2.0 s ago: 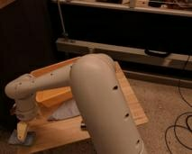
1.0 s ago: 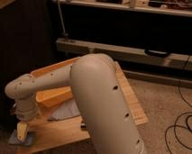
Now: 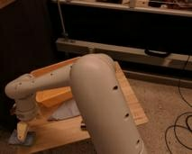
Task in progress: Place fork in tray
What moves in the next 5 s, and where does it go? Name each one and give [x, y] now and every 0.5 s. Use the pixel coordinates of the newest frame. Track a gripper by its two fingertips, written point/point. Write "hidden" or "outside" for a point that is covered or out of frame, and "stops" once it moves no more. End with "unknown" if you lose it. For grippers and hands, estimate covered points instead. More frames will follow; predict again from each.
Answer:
robot's right gripper: [22, 140]/[36, 120] [30, 136]/[45, 117] [56, 126]/[72, 109] [80, 123]/[98, 107] [92, 122]/[110, 108] [93, 122]/[111, 108] [108, 108]/[126, 97] [132, 95]/[150, 88] [154, 98]/[173, 95] stops

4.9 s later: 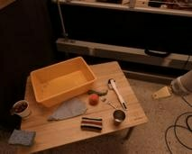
robot's right gripper: [153, 97]/[172, 95] [152, 96]/[171, 92] [134, 88]/[153, 80] [128, 86]/[146, 76] [127, 85]/[145, 76] [117, 86]/[129, 72] [110, 87]/[119, 71] [105, 93]/[111, 76] [100, 100]/[106, 84] [103, 104]/[110, 90] [101, 107]/[110, 93]

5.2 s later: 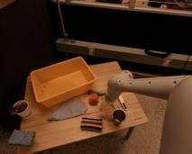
round orange-red fruit: [94, 99] [94, 99] [94, 99] [94, 99] [92, 98] [88, 97] [91, 99] stops
robot's right gripper: [100, 108]/[110, 94] [102, 108]/[111, 94] [102, 110]/[110, 97] [103, 109]/[109, 100] [106, 106]/[107, 104] [105, 105]/[106, 104] [110, 97]/[111, 96] [117, 84]/[120, 79] [112, 91]/[119, 77] [105, 105]/[110, 88] [105, 106]/[109, 89]

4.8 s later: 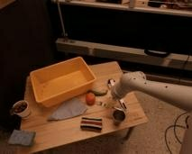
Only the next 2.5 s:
robot's right gripper: [106, 106]/[109, 89] [102, 109]/[105, 92] [99, 114]/[101, 98] [100, 114]/[102, 98] [101, 114]/[103, 97] [103, 113]/[105, 97]

